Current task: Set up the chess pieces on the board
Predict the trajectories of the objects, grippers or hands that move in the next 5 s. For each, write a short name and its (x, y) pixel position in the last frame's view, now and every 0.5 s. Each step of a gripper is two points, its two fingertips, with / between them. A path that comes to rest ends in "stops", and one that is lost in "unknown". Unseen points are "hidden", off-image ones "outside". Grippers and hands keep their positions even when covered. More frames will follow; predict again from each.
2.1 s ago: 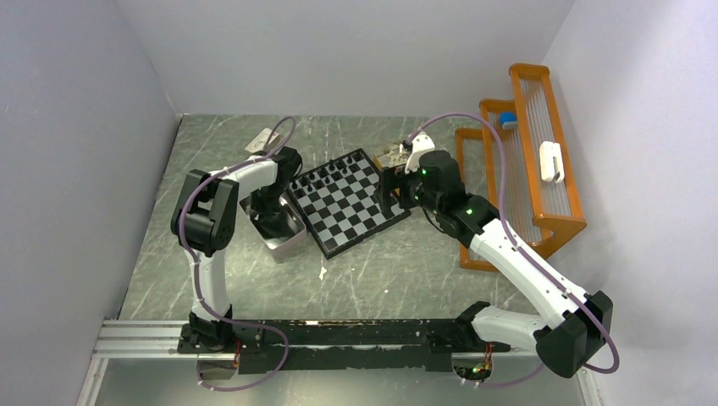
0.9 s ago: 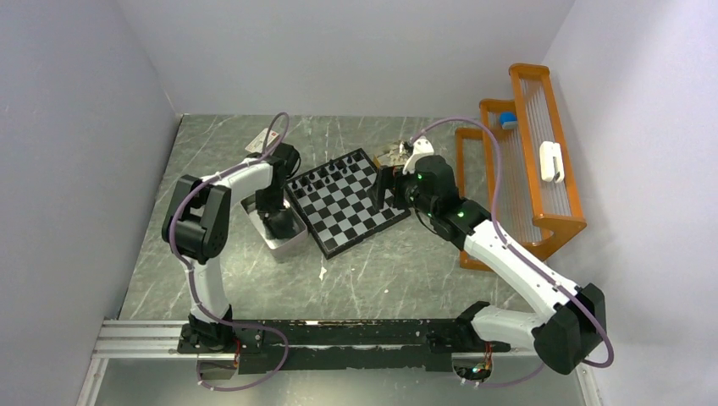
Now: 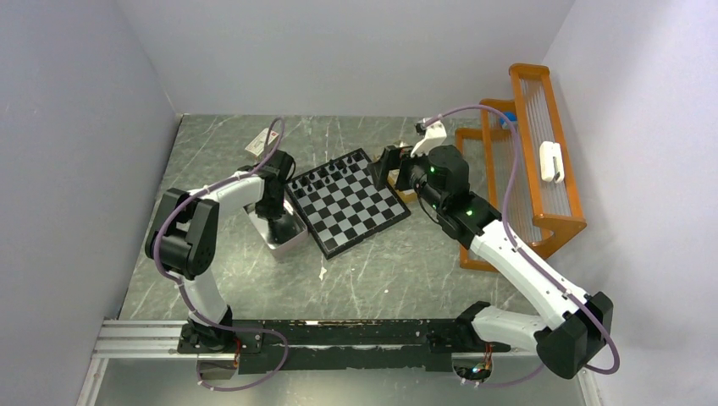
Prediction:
robot's left gripper: (269, 219)/(275, 219) (270, 216)/(278, 217) (271, 201)/(279, 199) (267, 196)/(274, 195) (268, 191)/(275, 192) (270, 194)/(276, 194) (268, 194)/(275, 194) (268, 186)/(274, 185) (270, 188)/(276, 187) stops

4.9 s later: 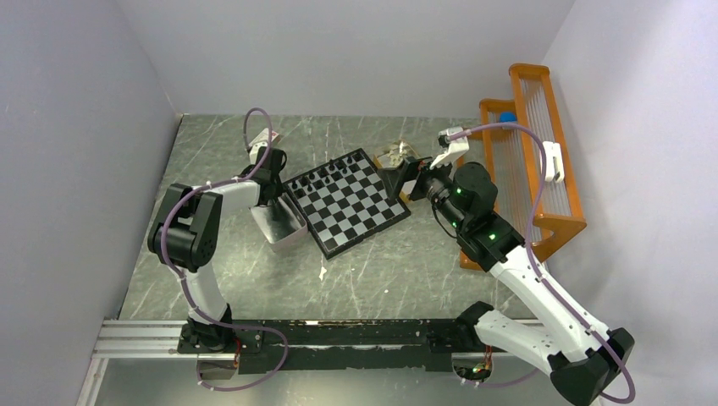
robot's left gripper: (272, 191)/(274, 190) (269, 200)/(271, 199) (280, 198)/(281, 198) (320, 228)/(321, 228) (337, 238)/(338, 238) (339, 238)/(341, 239) (340, 231)/(347, 235) (297, 174)/(313, 175) (252, 203)/(273, 205) (230, 209)/(264, 214) (223, 208)/(258, 213)
robot's right gripper: (380, 168)/(411, 162) (382, 174)/(412, 168) (383, 190)/(412, 181) (381, 202)/(409, 192) (402, 201)/(431, 193) (404, 201)/(434, 194) (402, 201)/(432, 195) (392, 206)/(416, 204) (362, 229)/(378, 225) (335, 246)/(350, 240) (330, 237)/(340, 233)

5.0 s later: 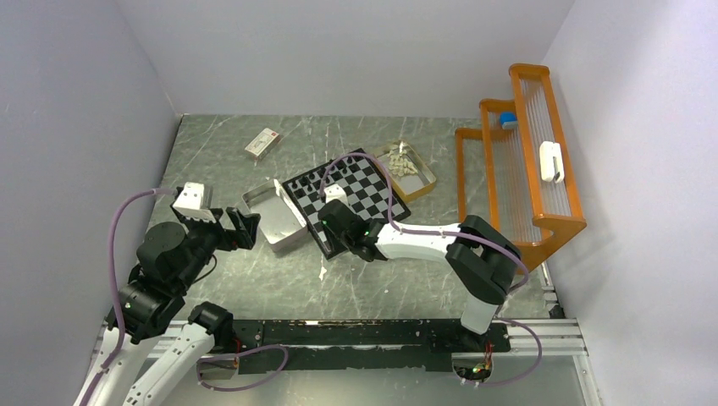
robot's right gripper: (330, 237)/(340, 233) (333, 236)/(338, 234) (335, 237)/(337, 236) (331, 202)/(334, 201) (350, 166)/(353, 165) (357, 157)/(359, 157) (362, 160)/(364, 160) (362, 161)/(364, 160) (361, 159)/(363, 159) stops

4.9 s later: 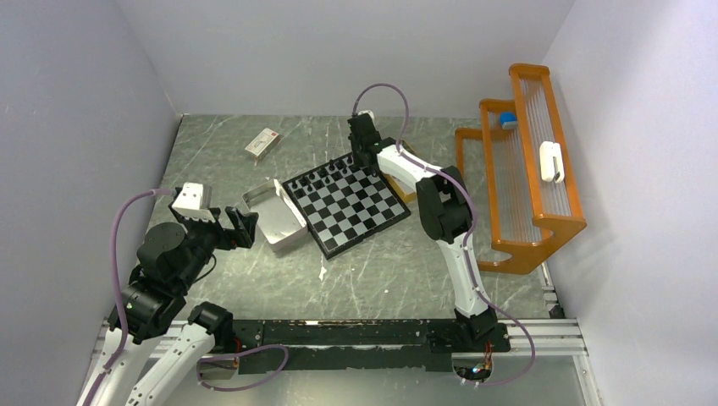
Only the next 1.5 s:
robot's left gripper: (220, 207)/(256, 211) (221, 207)/(256, 211) (240, 203)/(273, 208) (264, 200)/(291, 211)
robot's right gripper: (359, 160)/(366, 159) (353, 150)/(372, 147) (373, 155)/(406, 151) (404, 207)/(433, 203)

